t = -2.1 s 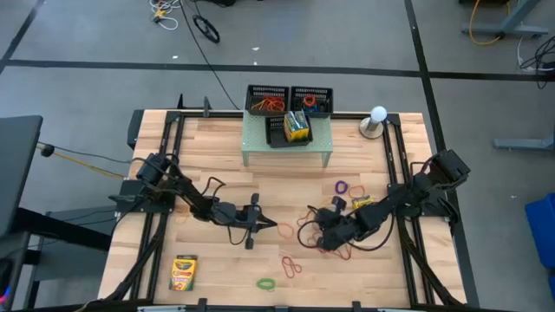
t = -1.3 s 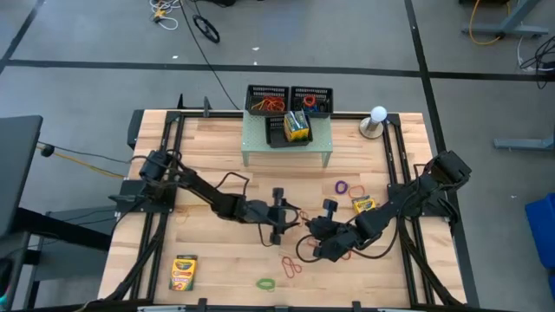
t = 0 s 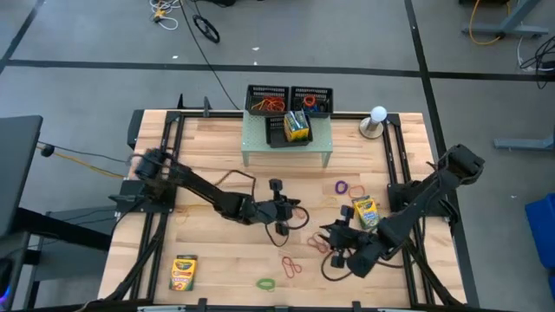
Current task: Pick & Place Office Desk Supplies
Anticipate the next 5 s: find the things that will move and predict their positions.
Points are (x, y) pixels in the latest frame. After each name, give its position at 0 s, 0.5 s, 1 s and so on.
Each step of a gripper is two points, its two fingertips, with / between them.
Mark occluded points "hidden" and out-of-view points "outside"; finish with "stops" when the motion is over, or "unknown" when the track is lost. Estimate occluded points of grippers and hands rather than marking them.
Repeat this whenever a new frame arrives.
red rubber band: (299, 212) (273, 184) (262, 109) (268, 100) (271, 104) stops
robot's left gripper: (300, 200)/(300, 200) (275, 174)/(275, 175) (261, 101)/(261, 101) (267, 82)/(267, 82) (262, 90)/(266, 93) (249, 101)/(254, 111) (262, 148)/(262, 155) (257, 175)/(257, 182) (257, 177)/(257, 183) (259, 179)/(259, 183) (243, 201)/(243, 204)
robot's right gripper: (318, 234)/(319, 227) (318, 225)/(319, 225) (311, 226)/(311, 225) (311, 226)/(311, 225) (311, 226)/(311, 226) (312, 229)/(312, 229) (332, 212)/(331, 212) (344, 197)/(344, 195) stops

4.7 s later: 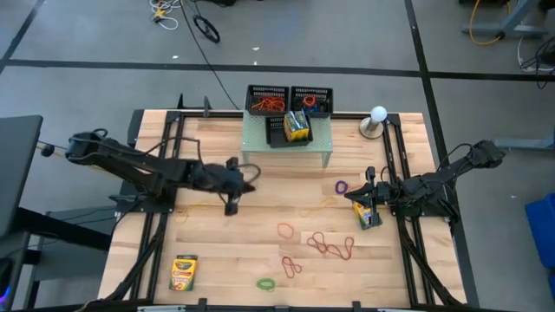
robot's left gripper: (255, 188)/(255, 189) (239, 207)/(239, 213) (232, 220)/(232, 226) (225, 236)/(225, 240) (209, 233)/(211, 247) (210, 228)/(210, 237) (201, 215)/(203, 222) (201, 212)/(203, 219) (206, 214)/(206, 214) (195, 205)/(197, 214) (195, 212)/(195, 214)

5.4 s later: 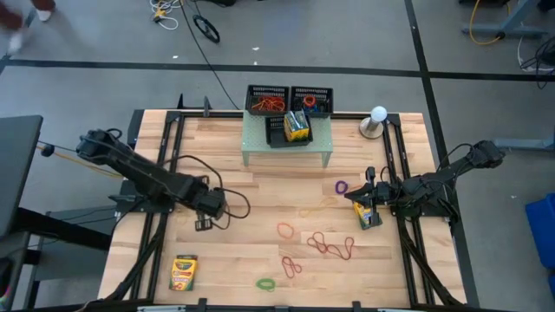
yellow rubber band: (189, 210) (189, 210) (189, 210) (195, 208) (210, 201) (232, 176) (255, 113) (266, 99) (271, 105) stops
robot's left gripper: (211, 207)/(211, 207) (196, 200)/(197, 209) (194, 203)/(196, 209) (206, 205)/(206, 205) (229, 193)/(229, 194) (233, 173)/(233, 173) (252, 108)/(252, 108) (265, 88)/(265, 89) (263, 89)/(266, 93) (258, 104)/(260, 109) (265, 107)/(265, 107)

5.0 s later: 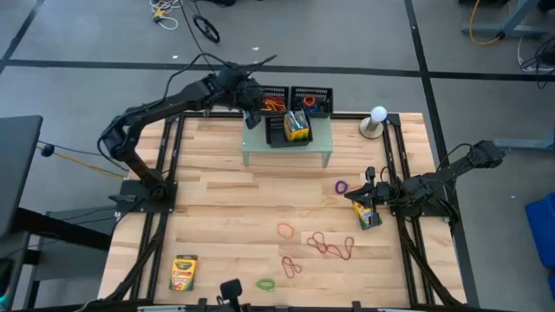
purple hair tie: (342, 186) (342, 186) (342, 186) (342, 186) (342, 186) (342, 186) (342, 186) hidden hidden (333, 173) (328, 132)
robot's left gripper: (265, 107)/(265, 107) (266, 106)/(266, 106) (265, 100)/(265, 100) (267, 151)/(267, 152) (258, 169)/(258, 170) (258, 171)/(258, 172) (258, 178)/(258, 178) stops
robot's right gripper: (344, 197)/(344, 195) (344, 197)/(344, 195) (344, 197)/(344, 195) (344, 196)/(344, 194) (349, 193)/(349, 191) (332, 204)/(332, 203) (333, 213)/(336, 207) (337, 194)/(343, 187) (336, 191)/(340, 185) (334, 188)/(335, 187) (336, 140)/(337, 139)

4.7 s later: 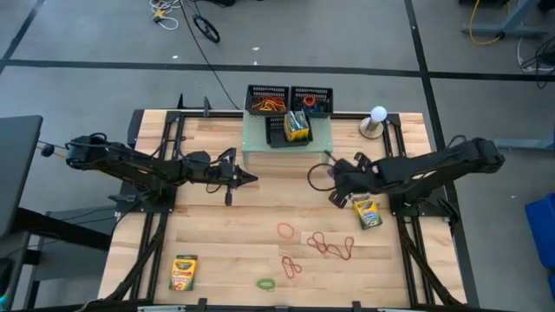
purple hair tie: (333, 173) (325, 104) (317, 101) hidden (318, 107) stops
yellow crayon box: (183, 272) (183, 272) (183, 272) (183, 272) (183, 272) (183, 272) (186, 273) (191, 271) (209, 249) (243, 215) (266, 202)
robot's left gripper: (258, 178)/(258, 179) (258, 178)/(258, 178) (258, 178)/(258, 179) (258, 178)/(258, 178) (251, 216)/(251, 216) (202, 237)/(202, 245) (189, 256)/(188, 268) (187, 266)/(186, 270) (202, 244)/(202, 244) (245, 203)/(245, 203) (268, 202)/(268, 202)
robot's right gripper: (334, 179)/(335, 178) (329, 112)/(330, 111) (318, 100)/(319, 99) (317, 101)/(323, 96) (325, 154)/(325, 153) (321, 192)/(321, 192) stops

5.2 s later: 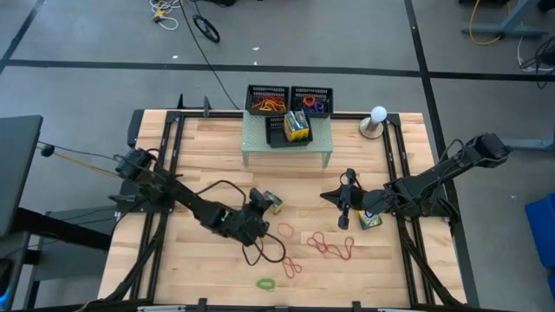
yellow crayon box: (271, 202) (274, 204) (274, 204) (274, 204) (274, 204) (274, 204) (274, 204) (272, 200) (269, 192) (259, 165) hidden
robot's left gripper: (271, 202)/(271, 202) (274, 204)/(273, 206) (273, 204)/(272, 212) (260, 205)/(259, 214) (239, 192)/(239, 196) (242, 179)/(242, 182) stops
robot's right gripper: (320, 196)/(320, 195) (320, 196)/(320, 196) (320, 196)/(320, 195) (320, 196)/(320, 195) (307, 199)/(307, 198) (283, 198)/(287, 192) (275, 207)/(284, 196) (273, 211)/(279, 203) (270, 204)/(275, 199) (271, 144)/(278, 141) (285, 125)/(292, 123)

